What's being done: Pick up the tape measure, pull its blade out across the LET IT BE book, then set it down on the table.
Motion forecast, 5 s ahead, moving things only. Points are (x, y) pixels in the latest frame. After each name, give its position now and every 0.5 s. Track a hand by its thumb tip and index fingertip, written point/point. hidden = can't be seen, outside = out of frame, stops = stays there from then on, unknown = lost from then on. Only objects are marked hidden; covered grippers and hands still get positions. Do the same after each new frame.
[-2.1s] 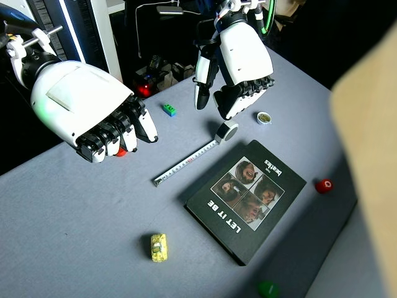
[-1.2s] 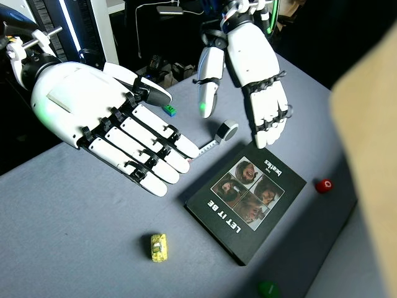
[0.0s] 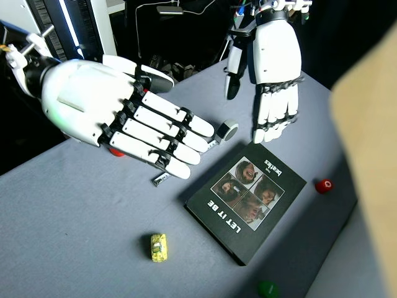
left robot hand: (171, 85)/(211, 132) (172, 80)/(212, 125) (173, 75)/(214, 119) (173, 73)/(214, 116) (172, 74)/(213, 119) (172, 74)/(213, 119) (173, 73)/(213, 119) (174, 73)/(214, 118) (173, 72)/(215, 117) (173, 70)/(215, 115) (174, 68)/(216, 112)
right robot hand: (230, 97)/(257, 141) (233, 101)/(258, 144) (236, 104)/(258, 146) (244, 106)/(269, 144) (244, 103)/(271, 136) (231, 103)/(251, 132) (229, 107)/(251, 132) (225, 110)/(250, 129) (223, 112)/(247, 129) (218, 114)/(241, 129) (217, 116)/(240, 131)

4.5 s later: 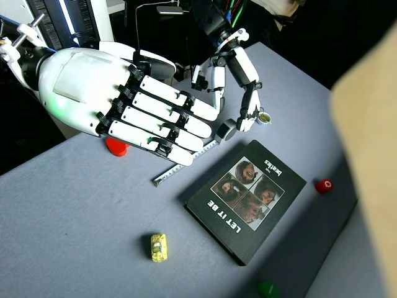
grey tape measure: (226, 131) (226, 131) (226, 131) (226, 131) (225, 131) (225, 131) (225, 130) (223, 129) (217, 124) (222, 126) (244, 125)
left robot hand: (173, 70)/(215, 115) (174, 68)/(216, 112) (174, 66)/(216, 109) (175, 64)/(218, 105) (176, 63)/(219, 103) (176, 62)/(220, 102) (176, 61)/(220, 100) (177, 59)/(221, 97) (177, 59)/(221, 97) (177, 61)/(221, 97) (197, 96)/(237, 120)
right robot hand: (218, 114)/(241, 129) (217, 116)/(240, 131) (217, 118)/(240, 134) (216, 119)/(239, 135) (217, 122)/(240, 138) (217, 123)/(239, 139) (217, 123)/(237, 139) (215, 123)/(234, 139) (210, 121)/(223, 136) (214, 122)/(228, 137) (234, 122)/(251, 138)

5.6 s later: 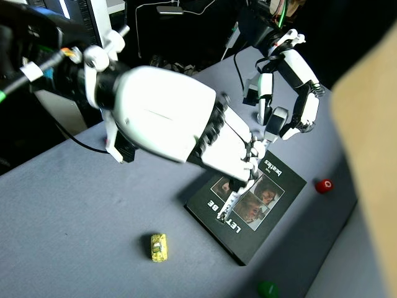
left robot hand: (227, 148)/(261, 153) (231, 166)/(263, 168) (236, 177)/(269, 177) (236, 180)/(266, 180) (225, 175)/(254, 180) (216, 176)/(243, 184) (211, 176)/(236, 184) (206, 174)/(230, 182) (202, 173)/(224, 181) (198, 175)/(219, 184) (200, 176)/(220, 185)

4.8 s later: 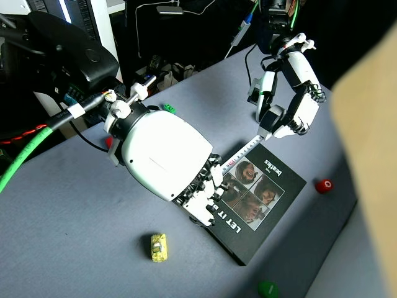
left robot hand: (198, 175)/(219, 184) (203, 177)/(221, 185) (207, 178)/(224, 187) (209, 178)/(224, 187) (214, 178)/(227, 188) (213, 179)/(226, 190) (204, 181)/(218, 193) (190, 187)/(206, 200) (175, 196)/(191, 212) (160, 199)/(176, 217) (151, 205)/(167, 225)

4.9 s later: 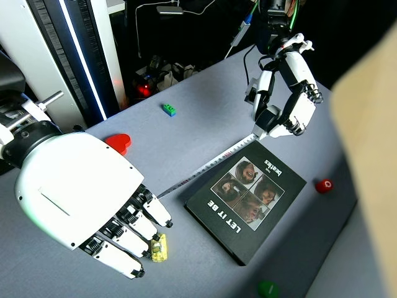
grey tape measure: (266, 121) (266, 121) (267, 121) (267, 121) (268, 121) (268, 121) (269, 122) (269, 127) (272, 132) (282, 133) (287, 133)
yellow toy swirl cake: (159, 248) (159, 248) (159, 248) (159, 248) (159, 248) (159, 248) (159, 248) (159, 248) (164, 249) (175, 251) (182, 252)
left robot hand: (151, 205)/(168, 224) (148, 208)/(165, 228) (144, 211)/(161, 232) (140, 214)/(158, 235) (140, 213)/(158, 234) (144, 213)/(162, 234) (159, 185)/(182, 239) (178, 138)/(212, 212) (186, 104)/(232, 157) (187, 91)/(235, 135) (187, 83)/(238, 121)
right robot hand: (255, 120)/(272, 135) (255, 120)/(272, 135) (255, 120)/(272, 135) (255, 119)/(272, 135) (255, 120)/(273, 135) (255, 120)/(273, 136) (256, 121)/(274, 136) (257, 124)/(273, 140) (261, 129)/(275, 146) (271, 130)/(286, 146) (276, 131)/(291, 146)

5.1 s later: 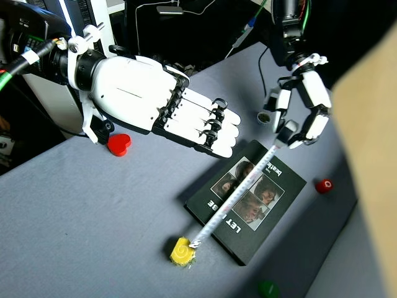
grey tape measure: (286, 133) (290, 133) (295, 132) (294, 133) (295, 134) (297, 135) (298, 135) (294, 135) (290, 125) (277, 115) (262, 113)
left robot hand: (187, 83)/(238, 120) (182, 85)/(234, 123) (179, 86)/(230, 124) (179, 86)/(230, 124) (179, 86)/(230, 124) (179, 86)/(230, 124) (179, 86)/(230, 124) (179, 87)/(231, 125) (180, 88)/(231, 126) (182, 93)/(234, 132) (182, 94)/(234, 135)
right robot hand: (275, 131)/(290, 147) (280, 132)/(295, 147) (284, 131)/(299, 145) (283, 132)/(298, 146) (284, 132)/(299, 147) (286, 133)/(301, 147) (286, 133)/(301, 147) (282, 132)/(298, 147) (278, 122)/(293, 138) (266, 112)/(280, 127) (252, 109)/(264, 125)

